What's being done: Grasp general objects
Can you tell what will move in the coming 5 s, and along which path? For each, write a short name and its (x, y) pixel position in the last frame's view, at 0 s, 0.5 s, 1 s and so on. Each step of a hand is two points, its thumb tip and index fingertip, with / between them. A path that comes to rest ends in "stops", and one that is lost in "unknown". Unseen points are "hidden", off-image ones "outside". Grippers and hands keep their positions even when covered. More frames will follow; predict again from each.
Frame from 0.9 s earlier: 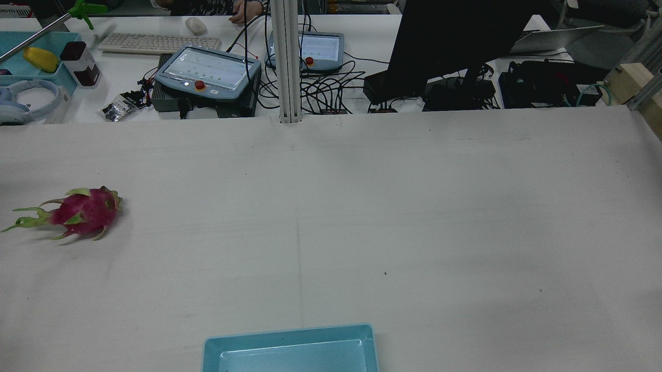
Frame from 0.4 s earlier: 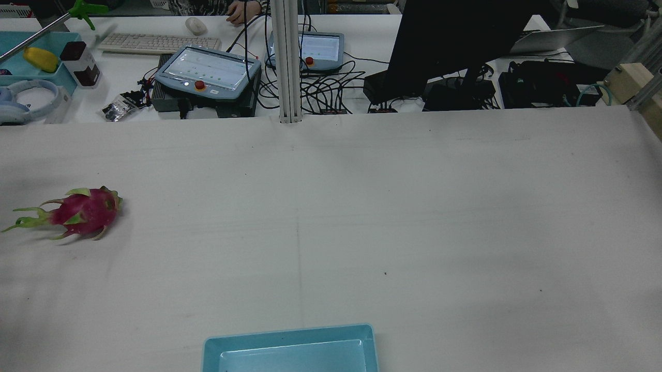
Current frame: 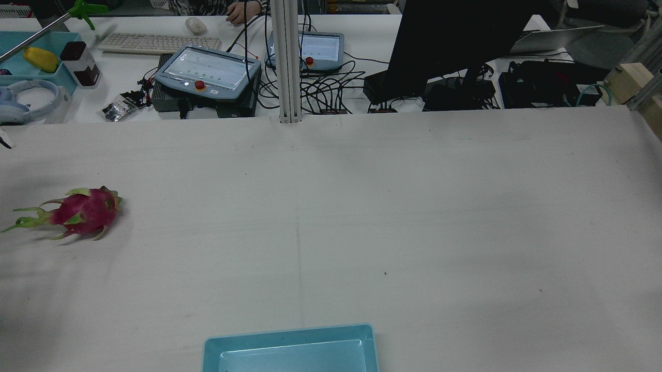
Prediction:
pink dragon fruit: (81, 213) (81, 213) (81, 213) (81, 213) (80, 213) (78, 213) (77, 213) (77, 213) (94, 210) (111, 206) (150, 196)
five-fingered robot hand: (0, 217)/(11, 148) (1, 244)/(54, 171) (36, 237)/(89, 175) (61, 248)/(113, 188) (71, 265)/(121, 200) (68, 266)/(117, 198) (69, 267)/(112, 198) (71, 268)/(110, 198) (80, 260)/(124, 194) (88, 253)/(138, 190) (112, 239)/(178, 184)

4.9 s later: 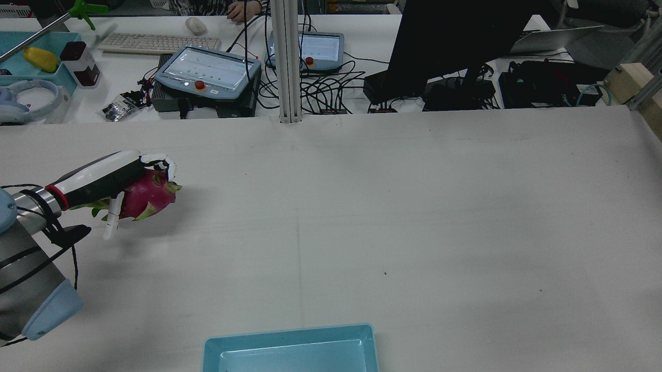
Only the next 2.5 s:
pink dragon fruit: (142, 195) (194, 203) (279, 293) (328, 363) (309, 366) (289, 370)
five-fingered robot hand: (108, 239)/(170, 182) (140, 242)/(226, 195) (208, 327)/(315, 290) (253, 371)/(374, 371) (236, 371)/(357, 371) (219, 371)/(341, 371)

